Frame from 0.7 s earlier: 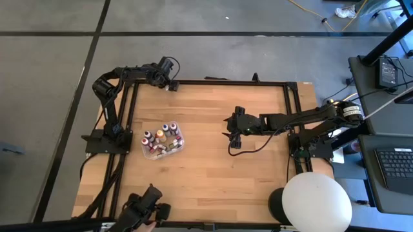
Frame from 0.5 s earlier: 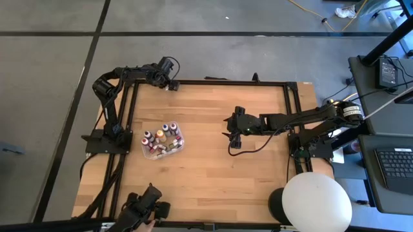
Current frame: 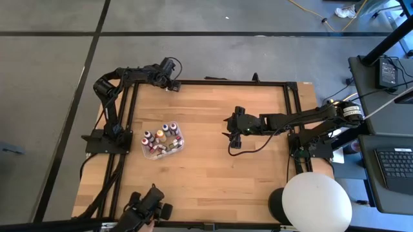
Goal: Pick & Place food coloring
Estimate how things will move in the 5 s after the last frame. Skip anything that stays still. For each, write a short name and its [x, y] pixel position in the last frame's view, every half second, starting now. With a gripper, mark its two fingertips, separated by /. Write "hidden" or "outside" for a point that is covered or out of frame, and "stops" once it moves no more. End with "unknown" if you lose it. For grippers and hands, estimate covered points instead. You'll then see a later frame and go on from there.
small food coloring bottle: [167, 89] hidden hidden hidden hidden hidden hidden hidden hidden [172, 144] [172, 144]
robot's left gripper: [165, 87]/[170, 89] [167, 87]/[169, 87] [167, 83]/[169, 85] [173, 116]/[173, 118] [170, 138]/[171, 142] [170, 141]/[171, 144] [170, 142]/[171, 145] [170, 143]/[171, 147] [168, 144]/[170, 150] [168, 121]/[171, 129] [162, 116]/[166, 124]
robot's right gripper: [222, 133]/[224, 121] [222, 133]/[224, 121] [222, 133]/[224, 121] [222, 133]/[224, 121] [222, 133]/[224, 121] [222, 134]/[224, 122] [222, 134]/[224, 122] [222, 134]/[224, 122] [222, 134]/[224, 122] [224, 143]/[224, 131] [225, 146]/[225, 133]

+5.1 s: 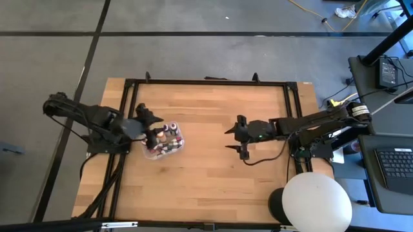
robot's left gripper: [163, 119]/[166, 126] [159, 120]/[160, 127] [157, 121]/[157, 128] [162, 123]/[161, 130] [164, 124]/[164, 131] stops
robot's right gripper: [225, 146]/[225, 134] [243, 142]/[242, 129] [253, 132]/[253, 121] [259, 131]/[259, 119] [261, 131]/[261, 119] [259, 134]/[259, 122] stops

